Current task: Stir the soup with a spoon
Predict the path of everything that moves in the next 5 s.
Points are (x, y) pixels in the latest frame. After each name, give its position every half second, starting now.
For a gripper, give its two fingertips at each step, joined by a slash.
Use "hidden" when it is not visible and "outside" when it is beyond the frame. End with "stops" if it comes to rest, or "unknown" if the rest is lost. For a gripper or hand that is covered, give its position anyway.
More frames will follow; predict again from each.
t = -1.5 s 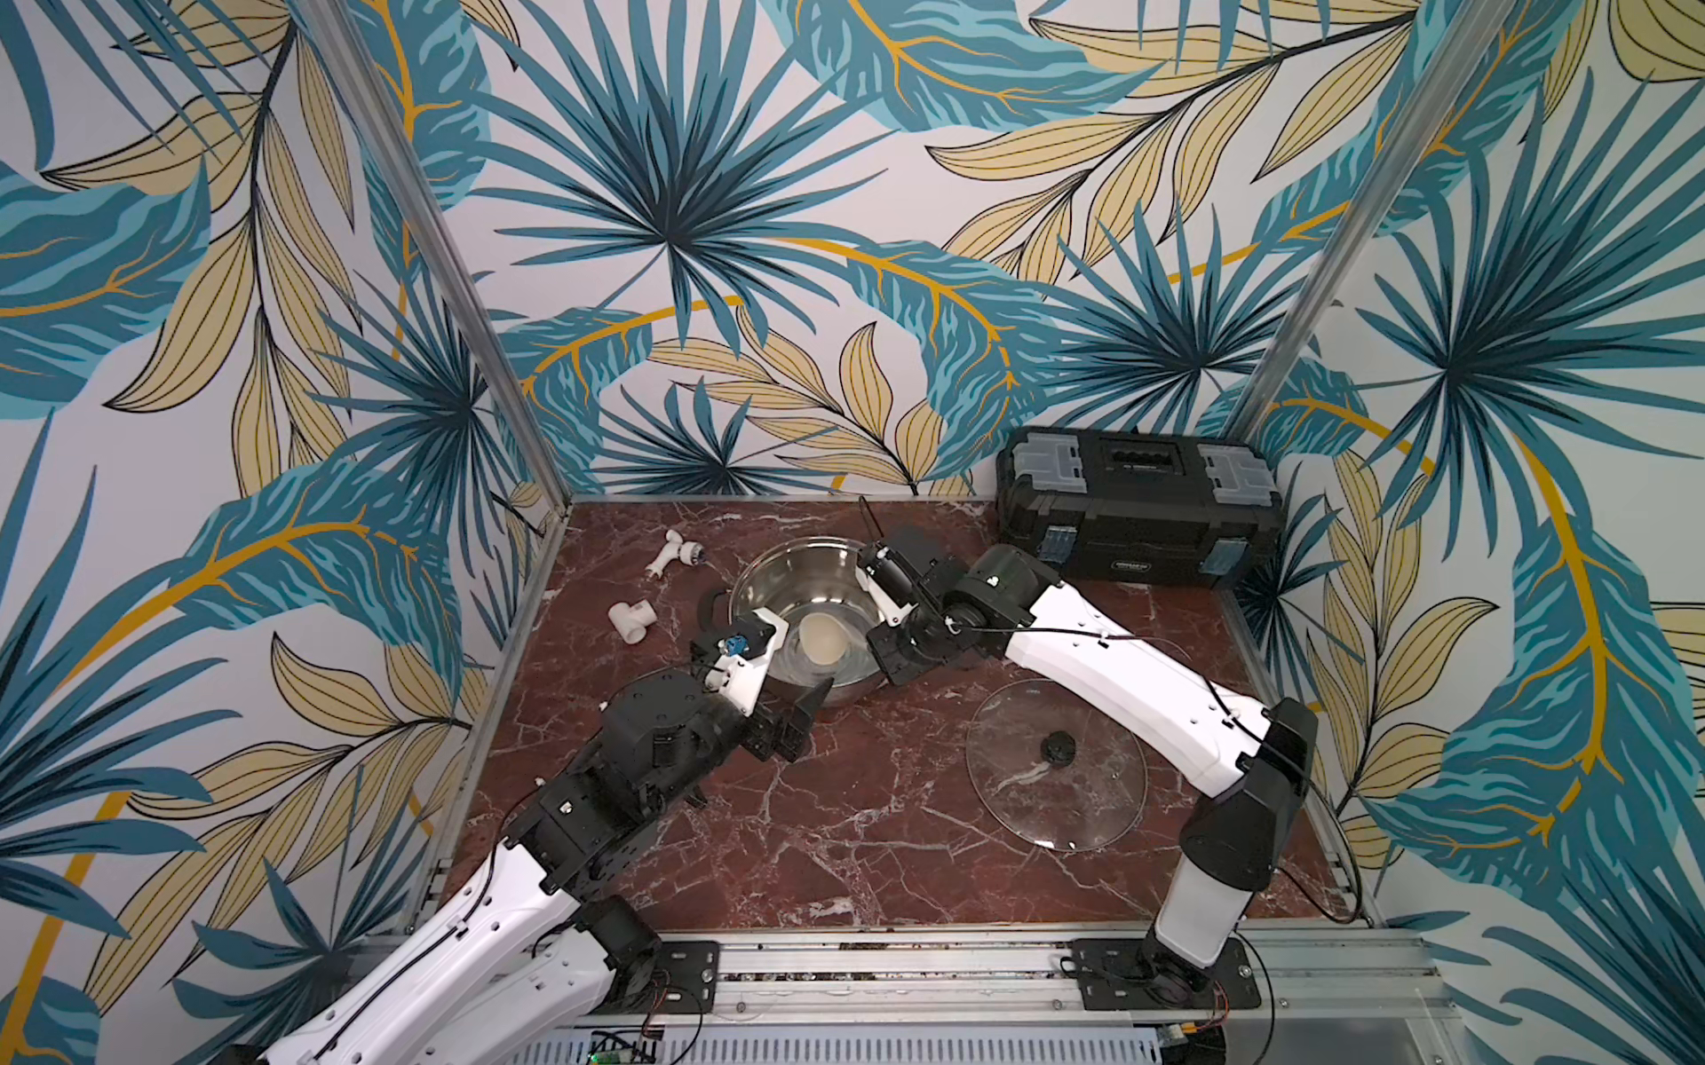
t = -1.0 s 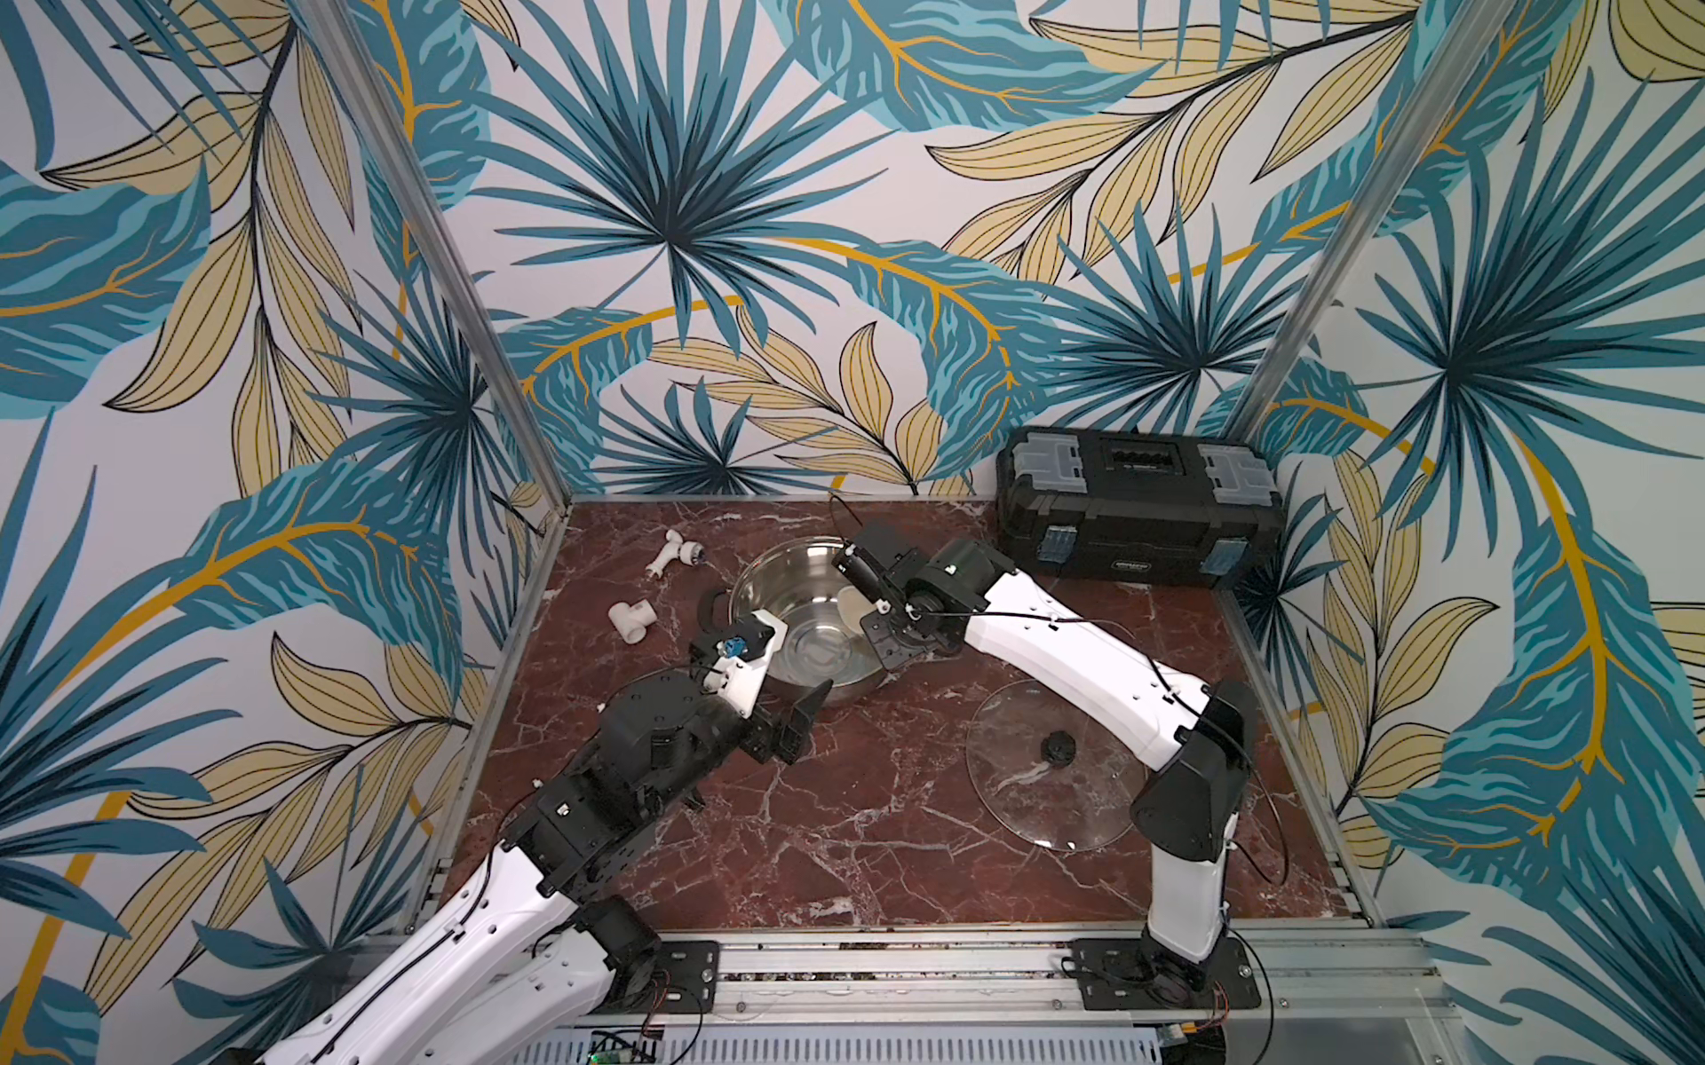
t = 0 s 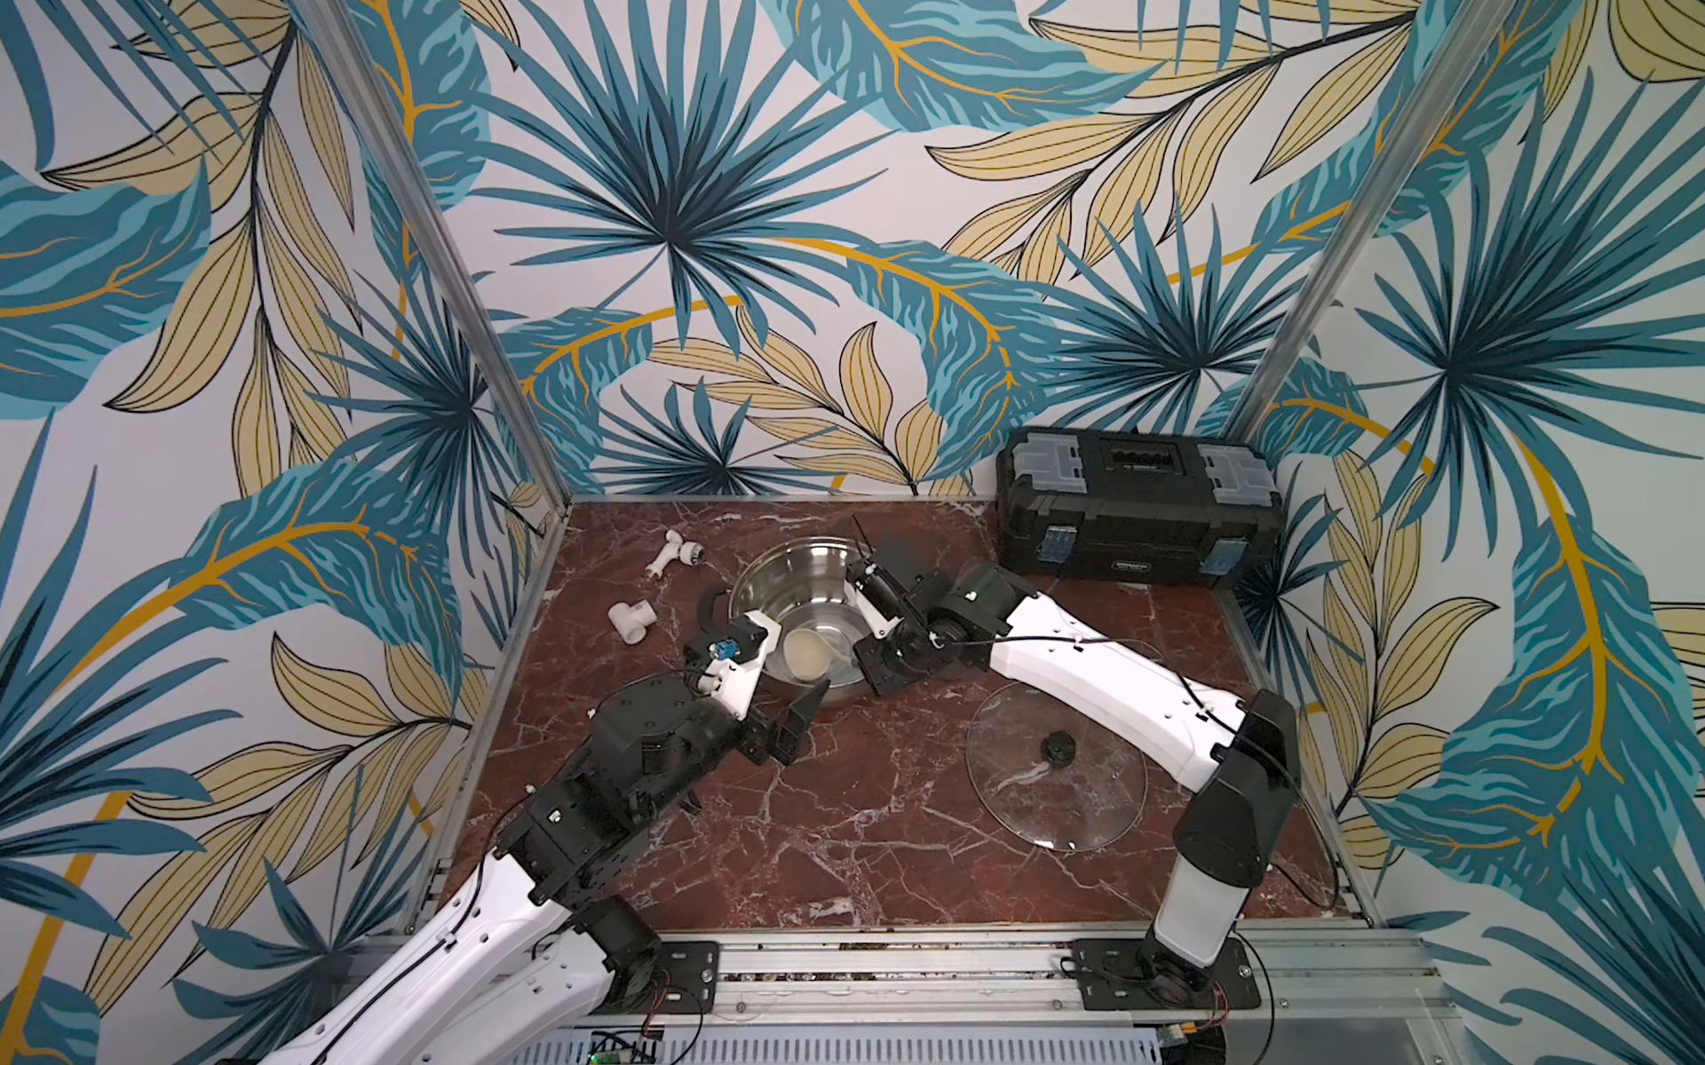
cream ladle with grey handle: (852, 660) (846, 650) (840, 640) (852, 638) (873, 636) (864, 615) (836, 620) (878, 637) (886, 603) (851, 620) (887, 632)
robot's right gripper: (873, 671)/(879, 668) (904, 638)/(910, 635) (865, 629)/(872, 627) (865, 660)/(871, 658) (913, 650)/(919, 647) (894, 615)/(900, 613) (855, 632)/(861, 630) (905, 651)/(912, 649) (910, 618)/(916, 616) (862, 626)/(868, 624) (905, 649)/(911, 647)

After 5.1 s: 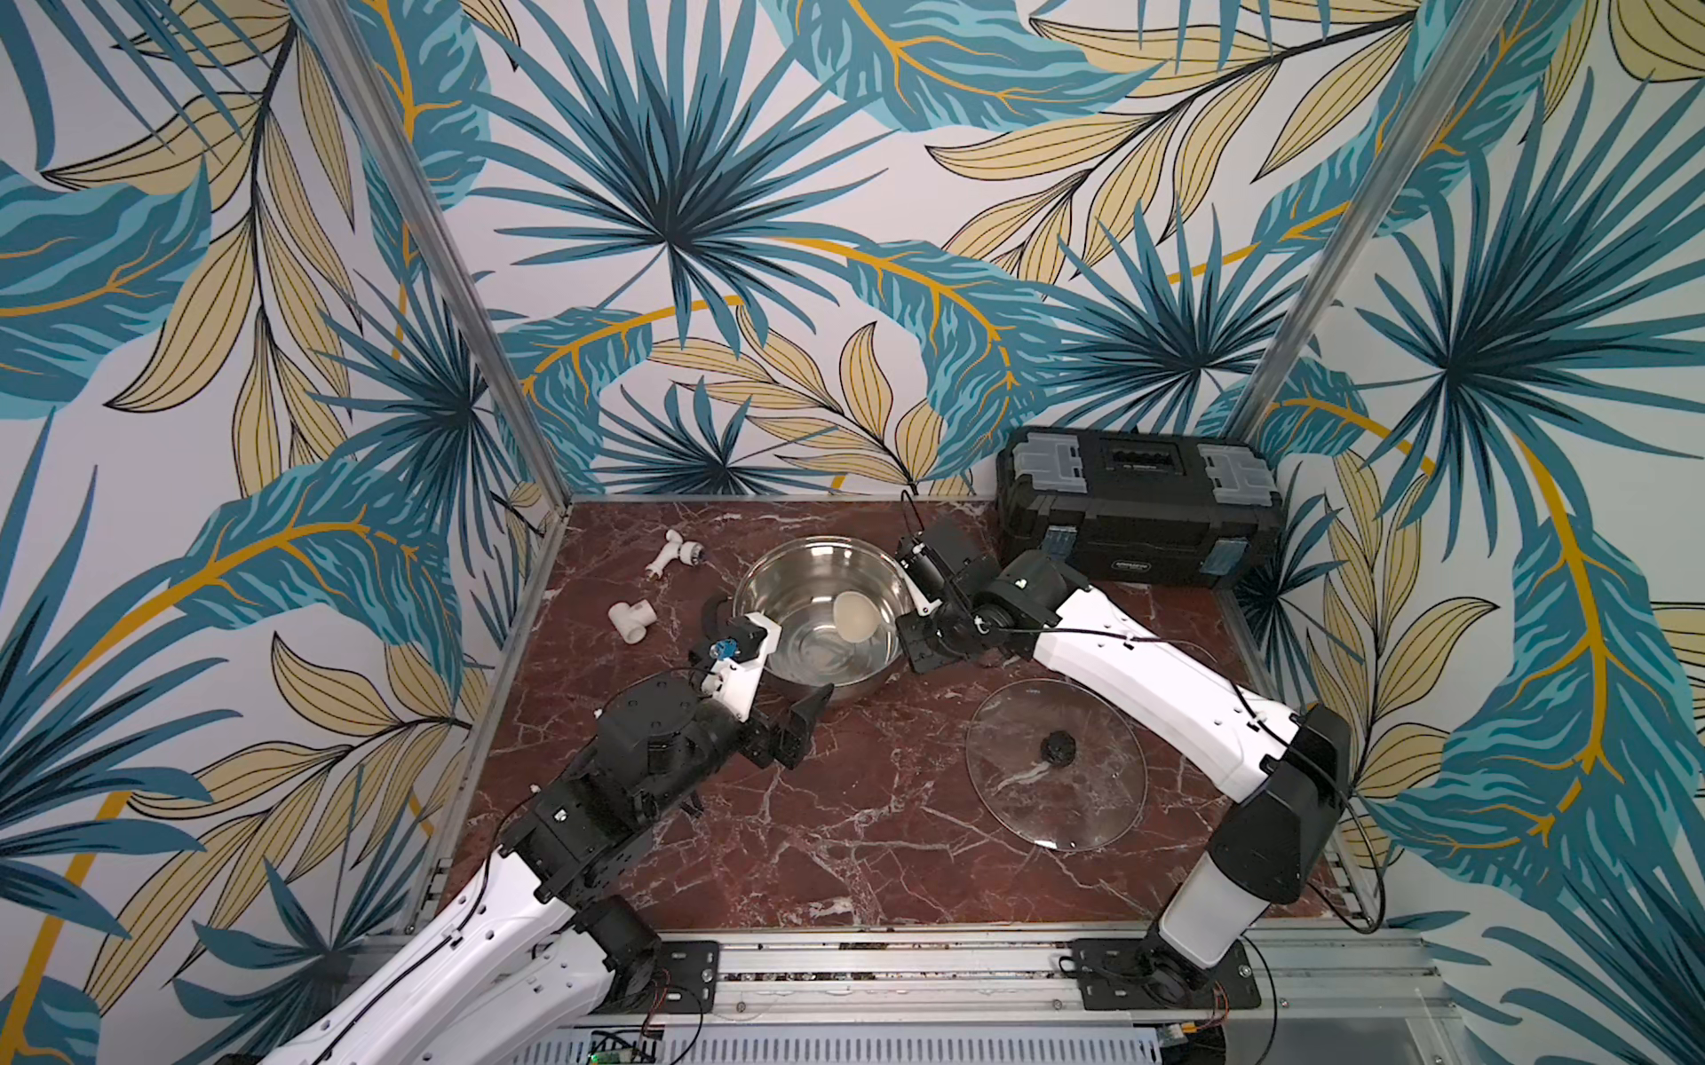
cream ladle with grey handle: (898, 634) (869, 632) (839, 631) (895, 638) (884, 609) (849, 632) (858, 625) (878, 608) (903, 612) (858, 682) (789, 783)
robot's right gripper: (915, 645)/(921, 643) (890, 616)/(896, 614) (858, 643)/(864, 641) (909, 653)/(915, 651) (901, 618)/(908, 616) (857, 637)/(862, 635) (912, 661)/(918, 659) (905, 619)/(911, 617) (914, 625)/(921, 623) (915, 703)/(920, 701) (836, 786)/(840, 786)

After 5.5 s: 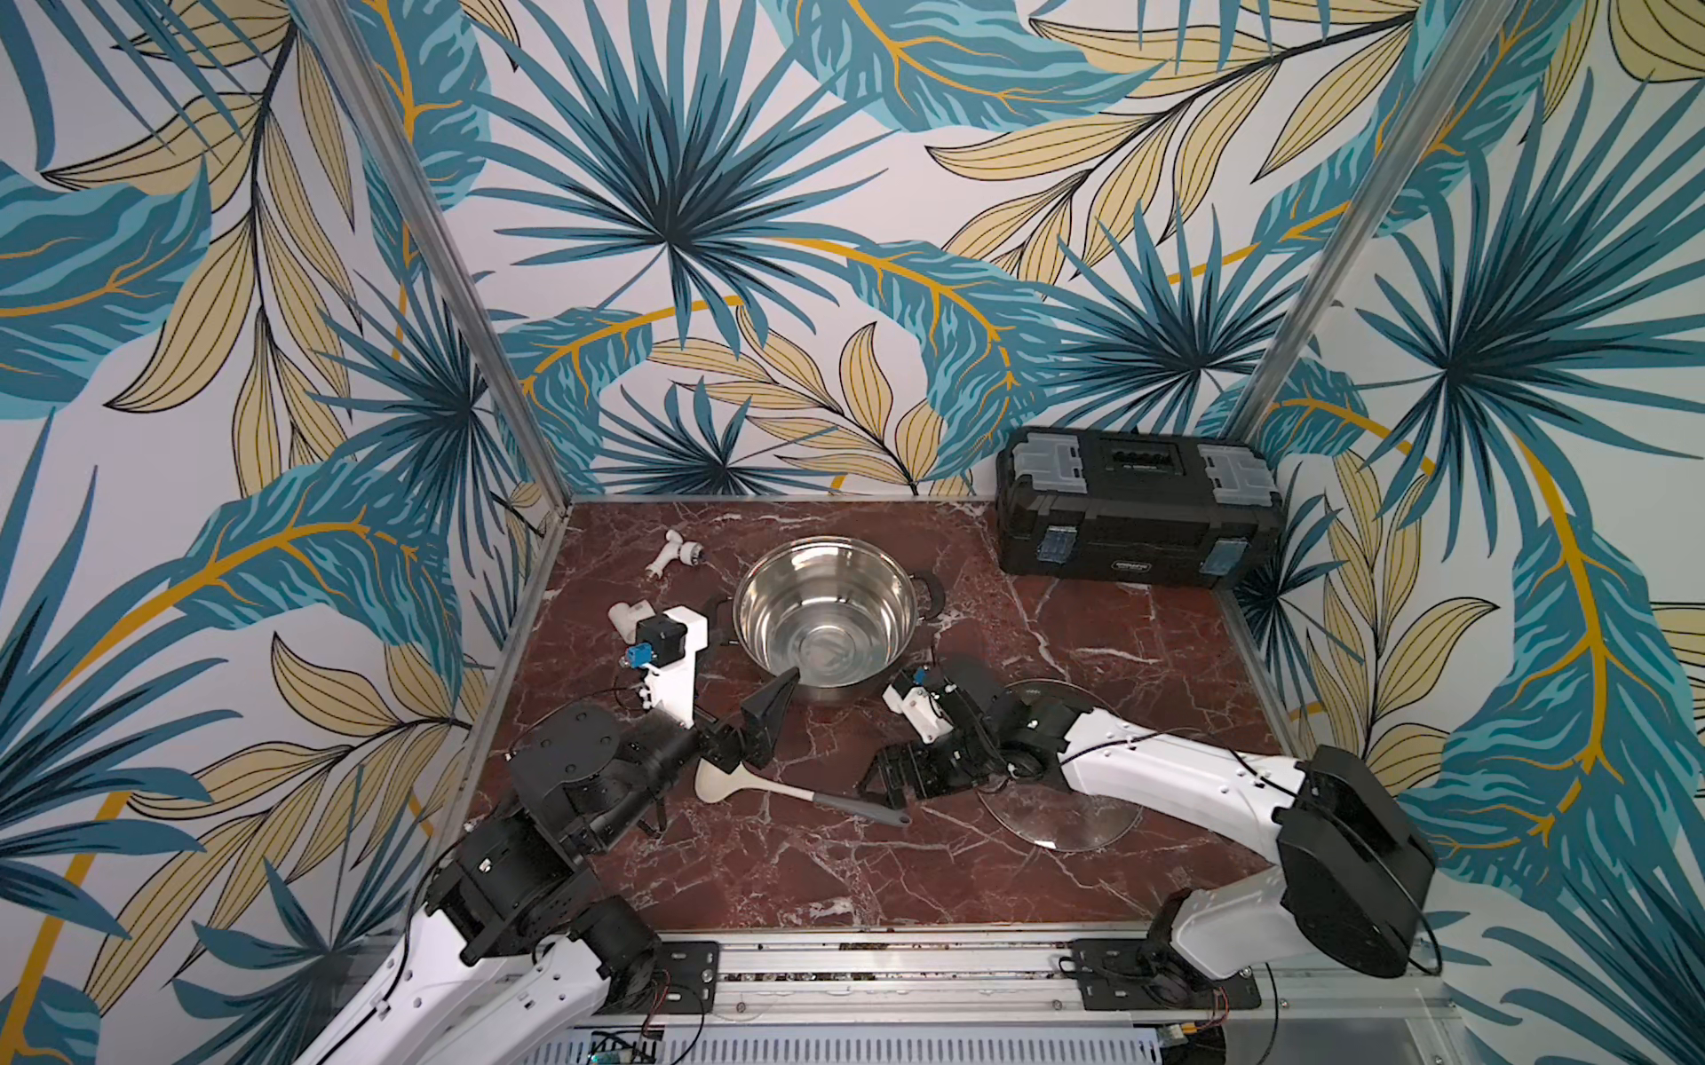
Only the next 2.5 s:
robot's left gripper: (724, 633)/(799, 671) (699, 605)/(784, 637) (600, 635)/(683, 630) (616, 645)/(688, 639) (637, 637)/(706, 638) (639, 639)/(707, 640)
robot's right gripper: (859, 793)/(911, 780) (954, 628)/(1030, 611) (1085, 609)/(1163, 615) (1076, 643)/(1144, 649) stops

